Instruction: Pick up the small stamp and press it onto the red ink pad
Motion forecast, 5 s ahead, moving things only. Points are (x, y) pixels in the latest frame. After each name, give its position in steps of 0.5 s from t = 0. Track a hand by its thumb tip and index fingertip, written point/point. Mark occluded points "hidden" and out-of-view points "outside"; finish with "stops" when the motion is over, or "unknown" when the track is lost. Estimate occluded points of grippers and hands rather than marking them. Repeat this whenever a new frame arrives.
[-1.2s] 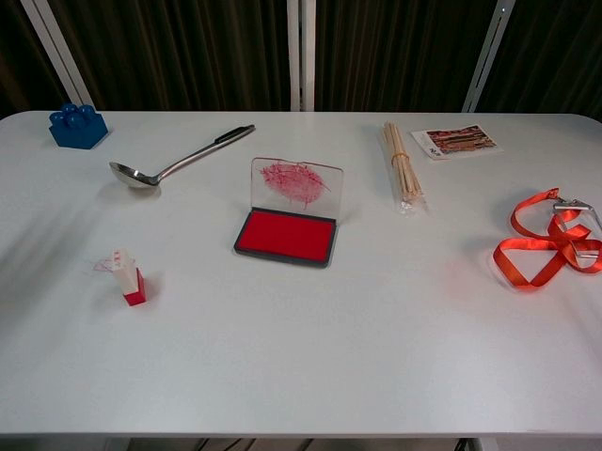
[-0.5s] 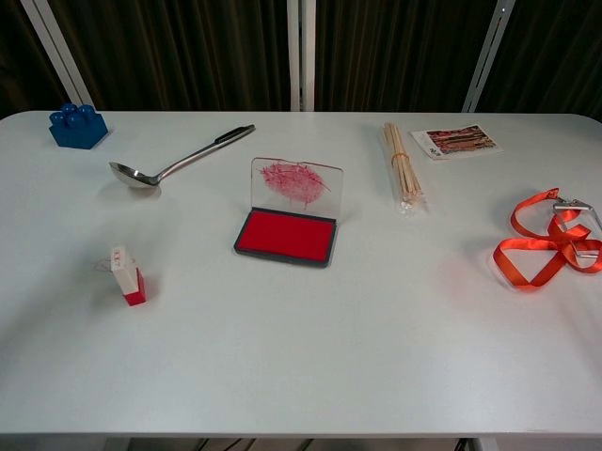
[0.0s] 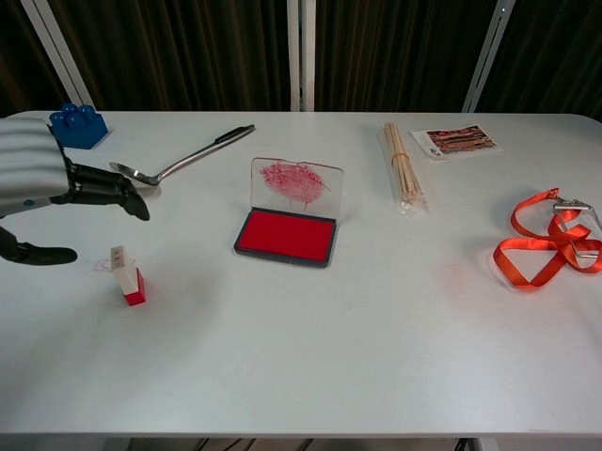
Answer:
small white and red stamp: (129, 277) (129, 277) (129, 277) (129, 277) (130, 277) (129, 277) (131, 264) (170, 228) (243, 203) (290, 209) (291, 218)
silver and black robot hand: (74, 256)/(146, 218) (93, 273)/(157, 242) (99, 282)/(150, 260) (110, 284)/(148, 268) (120, 283)/(147, 272) (120, 285)/(136, 276) (126, 273)/(138, 262) (168, 235)/(180, 224) (243, 207)/(254, 197) (293, 211)/(303, 200) (293, 223)/(303, 212)

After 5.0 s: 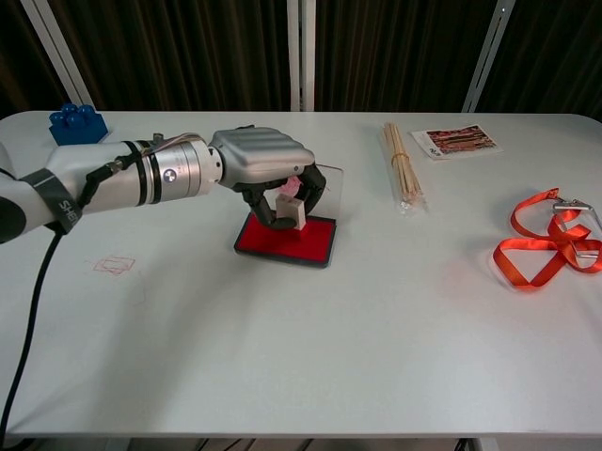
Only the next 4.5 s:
small white and red stamp: (291, 218) (289, 208) (206, 194) (126, 227) (119, 239) (119, 248) stops
silver and black robot hand: (293, 223)/(303, 212) (291, 210)/(302, 200) (206, 198)/(217, 189) (126, 234)/(137, 223) (119, 245)/(129, 234) (119, 254)/(130, 242) (115, 248)/(137, 241) outside outside outside

